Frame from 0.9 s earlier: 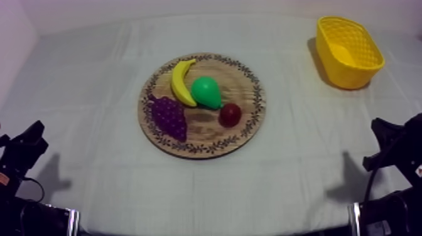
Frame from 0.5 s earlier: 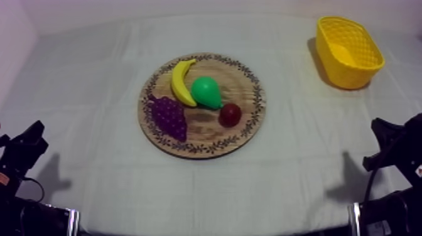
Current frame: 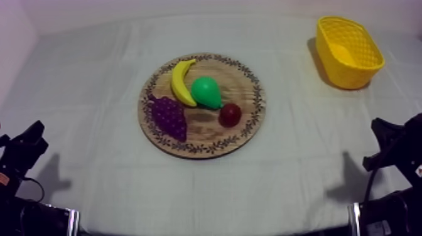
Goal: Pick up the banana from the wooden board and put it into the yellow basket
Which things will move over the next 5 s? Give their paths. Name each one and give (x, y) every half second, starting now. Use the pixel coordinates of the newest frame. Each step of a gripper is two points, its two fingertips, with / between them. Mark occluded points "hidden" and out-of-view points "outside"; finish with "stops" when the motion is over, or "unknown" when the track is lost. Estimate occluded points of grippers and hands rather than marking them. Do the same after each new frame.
robot's right gripper: (374, 122)/(375, 122) (374, 122)/(375, 122) (378, 116)/(378, 116) (396, 70)/(396, 70) (381, 0)/(382, 0) outside (233, 11)/(234, 10) (202, 35)/(203, 35) (193, 48)/(196, 48) (168, 55)/(207, 51) (160, 66)/(199, 59)

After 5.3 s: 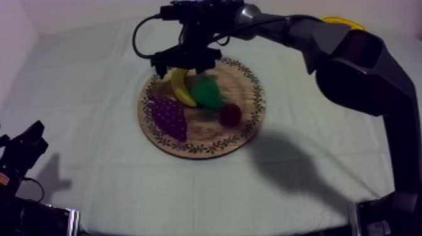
yellow banana: (181, 83) (184, 78) (187, 73) (210, 50) (269, 18) (325, 13) (343, 27) (344, 42) (346, 55) stops
green pear: (206, 92) (220, 93) (233, 94) (236, 91) stops
robot's right gripper: (161, 76)/(198, 68) (170, 84)/(192, 79) (175, 78)/(187, 75) (187, 51)/(200, 49) (253, 5)/(267, 6) (315, 1)/(327, 4) (338, 17)/(349, 21) (330, 20)/(355, 29) (339, 14)/(362, 21) (371, 37)/(375, 38) (382, 86)/(382, 86)

